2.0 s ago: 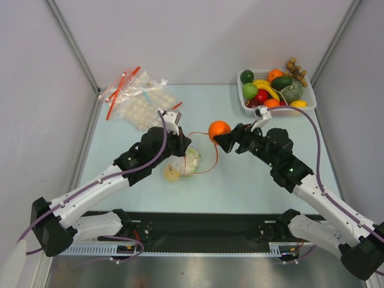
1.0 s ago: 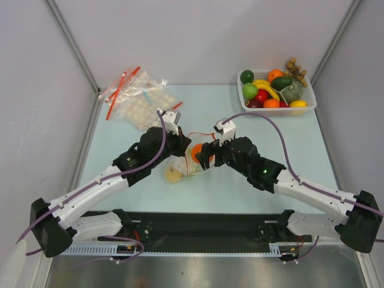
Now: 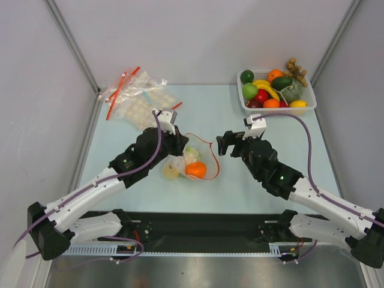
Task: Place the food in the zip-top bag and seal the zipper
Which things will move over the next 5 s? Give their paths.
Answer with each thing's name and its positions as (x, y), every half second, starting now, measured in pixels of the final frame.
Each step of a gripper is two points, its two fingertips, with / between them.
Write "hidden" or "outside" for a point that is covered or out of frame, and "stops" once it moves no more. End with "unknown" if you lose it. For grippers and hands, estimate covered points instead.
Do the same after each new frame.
bumpy light green fruit: (250, 91) (250, 91) (250, 91) (250, 91) (250, 91) (250, 91) (250, 91) hidden hidden (223, 111) (197, 144)
robot's right gripper: (218, 136)/(240, 133) (227, 130)/(248, 131) (228, 132)/(248, 134) (235, 130)/(254, 133) (245, 120)/(264, 126) (247, 91)/(265, 99) (245, 89)/(260, 96) (247, 90)/(259, 95) (239, 87)/(253, 89) (222, 116)/(235, 115) (196, 153)/(206, 143)

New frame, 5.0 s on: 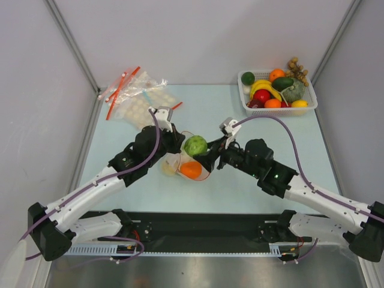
bumpy light green fruit: (196, 146) (185, 154) (180, 157) (178, 159) stops
orange: (272, 105) (272, 105) (272, 105) (272, 105) (272, 105) (272, 105) (271, 106) (260, 100) (236, 104) (218, 134) (201, 151)
robot's right gripper: (194, 155)/(205, 145) (192, 158)/(208, 143) (229, 125)/(251, 125) (264, 102)/(283, 112) (268, 85)/(287, 94) (264, 95)/(283, 100) (268, 104)/(282, 107) (256, 91)/(271, 93) (214, 103)/(233, 99) (215, 139)/(230, 131) (189, 162)/(202, 147)

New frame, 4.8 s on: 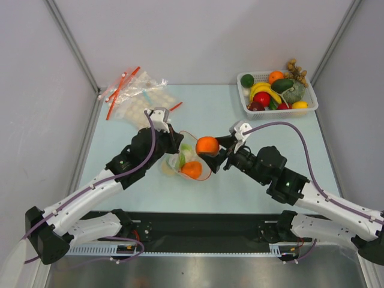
clear zip-top bag with red zipper: (187, 158) (187, 158) (187, 158) (184, 156) (180, 154) (196, 153) (205, 152) (187, 161) (186, 160) (186, 160) (184, 162)
orange: (191, 170) (191, 170) (192, 170) (189, 169) (187, 166) (203, 162) (213, 160) (190, 169) (191, 168) (191, 169) (188, 171)
bumpy light green fruit: (177, 160) (177, 161) (177, 161) (173, 160) (171, 158) (187, 161) (198, 163) (175, 166) (174, 166) stops
orange: (207, 147) (194, 155) (193, 156) (190, 155) (186, 152) (204, 145) (213, 141) (196, 152) (194, 151) (194, 151) (193, 154)
pale yellow fruit: (169, 167) (169, 167) (170, 168) (168, 167) (167, 166) (186, 175) (199, 174) (168, 169) stops
white and green cabbage: (187, 153) (187, 153) (186, 153) (182, 152) (179, 151) (193, 154) (202, 152) (183, 155) (181, 155) stops
robot's left gripper: (182, 135)/(182, 135) (183, 136)/(183, 136) (183, 136)/(183, 136) (173, 134)/(173, 134) (166, 133)/(166, 133) (188, 138)/(188, 138) (190, 138)/(190, 138) (183, 138)/(183, 138) (179, 137)/(179, 137) stops
robot's right gripper: (200, 152)/(213, 139) (187, 160)/(201, 147) (192, 151)/(210, 139) (197, 148)/(210, 142) (194, 153)/(195, 152) (213, 141)/(213, 141) (221, 137)/(221, 137) (211, 141)/(223, 136) (236, 117)/(253, 118) (255, 85)/(271, 94) (279, 73)/(292, 85)

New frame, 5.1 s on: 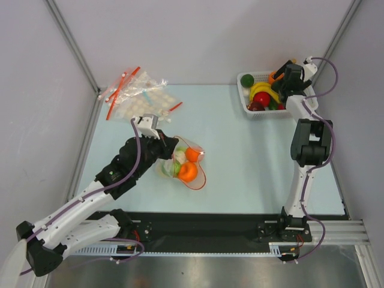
dark green avocado: (282, 85) hidden hidden (282, 82) (273, 95) (273, 104) hidden hidden hidden hidden (247, 95)
robot's right gripper: (280, 74)/(293, 86) (280, 80)/(289, 88) (284, 79)/(294, 87) (278, 75)/(288, 83) (268, 88)/(282, 96) (272, 85)/(289, 92) (264, 92)/(282, 97) (264, 100)/(280, 105) (268, 101)/(275, 103) (261, 94)/(268, 96) (249, 97)/(257, 98)

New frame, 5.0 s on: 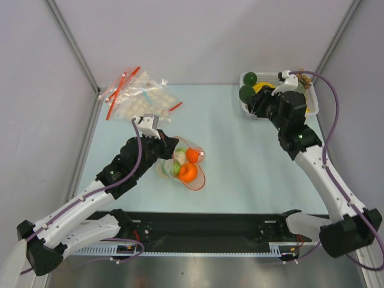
orange: (193, 155) (193, 155) hidden (194, 153) (193, 152) (193, 152) (192, 153) (190, 152) (191, 152) (193, 154) (200, 160)
dark green avocado: (247, 95) (216, 130) (192, 155) (190, 155) (188, 161) (188, 162) (186, 163) (184, 161) (184, 161) (184, 162) (187, 161)
pale yellow fruit: (164, 169) (164, 169) (164, 170) (165, 172) (165, 173) (165, 173) (164, 170) (164, 170) (162, 168) (164, 165) (178, 171)
robot's right gripper: (247, 98)/(255, 99) (219, 139)/(225, 135) (196, 166)/(201, 158) (193, 159)/(200, 152) (187, 164)/(202, 151) (192, 161)/(207, 148) (202, 153)/(217, 143) (205, 151)/(217, 143) (198, 158)/(210, 145) (199, 154)/(204, 148) (205, 151)/(205, 151)

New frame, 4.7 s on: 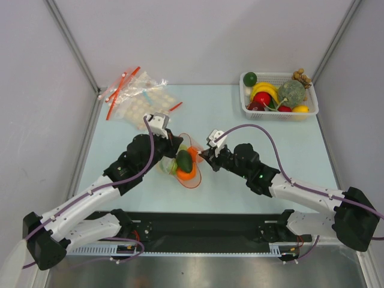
clear zip-top bag with red zipper: (183, 160) (188, 163) (190, 167) (189, 169) (189, 169) (190, 170) (193, 171) (195, 173) (196, 174) stops
orange: (186, 171) (188, 173) (187, 176) (185, 178) (187, 179) (188, 180) (190, 181) (192, 182) (193, 183) (194, 184) (194, 186)
bumpy light green fruit: (170, 166) (176, 164) (180, 162) (181, 161) (182, 163) (182, 166) (182, 168) (182, 170) (182, 172) (183, 173) (181, 175)
orange: (194, 154) (205, 165) (208, 175) (207, 180) (207, 182) (209, 182) (211, 182) (213, 181) (214, 181) stops
dark green avocado: (184, 161) (189, 161) (191, 162) (191, 163) (192, 164) (193, 165) (194, 166) (195, 167) (196, 168) hidden hidden
pale yellow fruit: (164, 166) (190, 176) hidden hidden hidden hidden hidden hidden hidden hidden hidden
white and green cabbage: (181, 152) hidden (202, 185) (201, 185) (201, 187) (202, 188) (204, 189) (206, 190) (208, 190) stops
robot's left gripper: (182, 138)/(182, 138) (176, 135)/(189, 141) (192, 139)/(204, 157) (199, 144)/(208, 164) (206, 151)/(211, 166) (207, 154)/(212, 169) (212, 160)/(213, 162) (210, 155)/(213, 166) (212, 158)/(213, 165) (213, 162)/(213, 163) (212, 164)/(212, 165)
robot's right gripper: (199, 153)/(199, 153) (206, 154)/(206, 154) (203, 165)/(203, 165) (202, 169)/(202, 169) (204, 169)/(204, 169) (206, 168)/(206, 168) (208, 167)/(208, 167) (208, 166)/(208, 166) (209, 167)/(209, 167) (209, 169)/(210, 164) (207, 173)/(209, 163)

